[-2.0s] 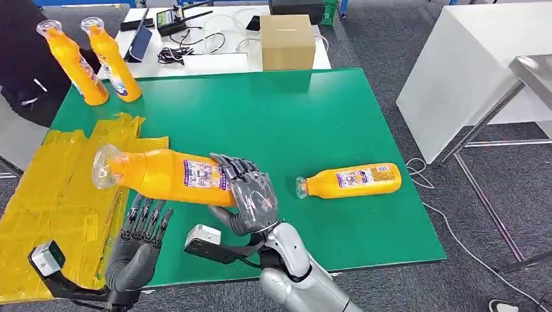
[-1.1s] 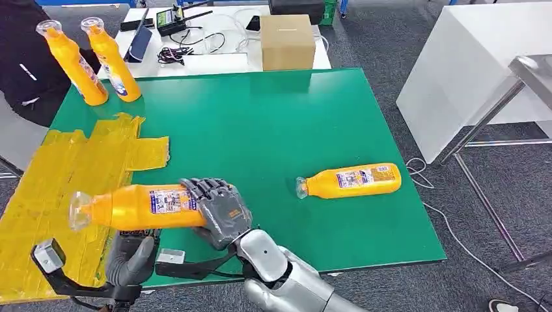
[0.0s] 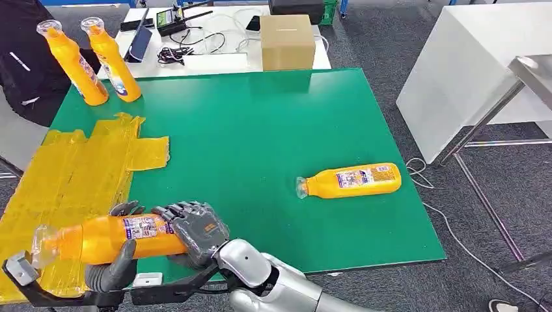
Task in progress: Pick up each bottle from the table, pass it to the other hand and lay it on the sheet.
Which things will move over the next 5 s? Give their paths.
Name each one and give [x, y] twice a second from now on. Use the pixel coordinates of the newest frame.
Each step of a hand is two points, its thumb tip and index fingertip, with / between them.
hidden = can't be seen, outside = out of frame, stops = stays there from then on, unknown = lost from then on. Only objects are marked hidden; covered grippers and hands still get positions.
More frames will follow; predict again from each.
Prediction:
orange juice bottle: [113, 239] [113, 237] [112, 235] [103, 226] [82, 218] [87, 226] [108, 239] [107, 238] [115, 228] [123, 207] [124, 196]
left robot hand: [131, 240]/[116, 207] [127, 237]/[112, 208] [124, 235]/[107, 208] [125, 222]/[97, 200] [120, 225]/[96, 193] [122, 238]/[110, 198] [135, 244]/[128, 203] [134, 247]/[120, 200] [129, 236]/[101, 194] [113, 215]/[65, 178] [101, 217]/[58, 178]
right robot hand: [168, 256]/[153, 209] [176, 251]/[173, 202] [183, 245]/[192, 195] [199, 239]/[215, 190] [254, 230]/[275, 182] [292, 224]/[317, 176] [306, 221]/[332, 174] [307, 222]/[334, 175] [313, 225]/[342, 179] [323, 232]/[354, 186] [351, 239]/[383, 192]

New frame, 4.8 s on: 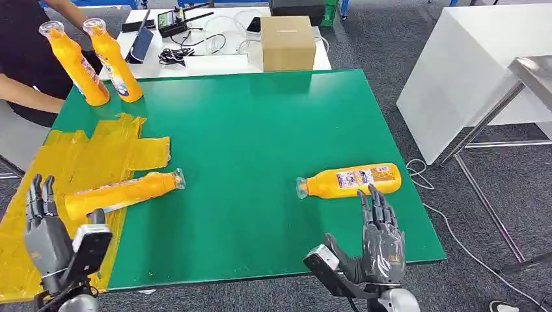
orange juice bottle: [123, 194] [126, 199] [128, 204] [103, 207] [52, 143] [44, 79] [55, 65] stops
left robot hand: [99, 210]/[51, 176] [104, 226]/[69, 181] [115, 239]/[85, 184] [135, 235]/[96, 178] [143, 230]/[105, 173] [145, 226]/[108, 170] [144, 224]/[109, 169] [142, 222]/[107, 168] [140, 221]/[105, 168] stops
right robot hand: [327, 235]/[359, 190] [388, 245]/[420, 194] [440, 251]/[472, 195] [431, 230]/[459, 180] [406, 206]/[426, 165] [391, 193]/[405, 155] [383, 187]/[391, 149] [371, 188]/[374, 155] [361, 193]/[360, 163] [358, 198]/[355, 168] [358, 196]/[356, 168]
human hand on the left: outside outside [89, 157]/[79, 173] [90, 186]/[62, 209] [49, 141]/[48, 164] [49, 97]/[63, 116] [66, 71]/[78, 83] outside outside outside outside

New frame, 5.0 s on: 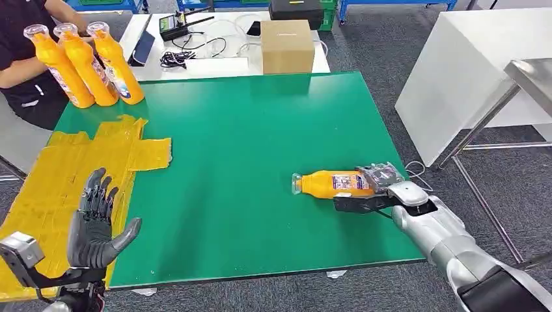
orange juice bottle: [345, 184] [300, 165] [247, 155] [196, 151] [143, 188] [116, 221] [113, 223] [110, 224] [121, 225] [121, 230] [106, 226]
left robot hand: [138, 220]/[103, 169] [146, 239]/[119, 185] [143, 240]/[124, 185] [141, 239]/[129, 184] [132, 232]/[110, 193] [107, 228]/[87, 176] [110, 229]/[92, 179] [112, 230]/[98, 183] [128, 230]/[113, 192] [131, 232]/[114, 195] [132, 218]/[99, 191]
right robot hand: [358, 196]/[356, 168] [321, 185]/[323, 154] [278, 183]/[277, 143] [236, 183]/[232, 138] [194, 214]/[186, 166] [175, 242]/[162, 189] [173, 245]/[159, 192] [171, 248]/[156, 195] [181, 249]/[166, 196] [189, 256]/[180, 195] [229, 258]/[242, 193]

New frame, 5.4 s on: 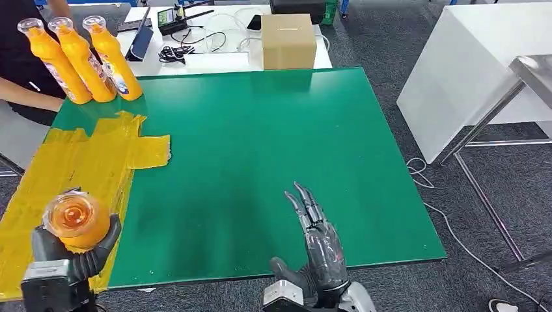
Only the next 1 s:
orange juice bottle: [79, 221] [104, 221] [112, 224]
left robot hand: [116, 216]/[76, 189] [135, 233]/[131, 193] [145, 237]/[145, 203]
right robot hand: [274, 259]/[285, 191] [276, 248]/[279, 181] [270, 237]/[274, 172]

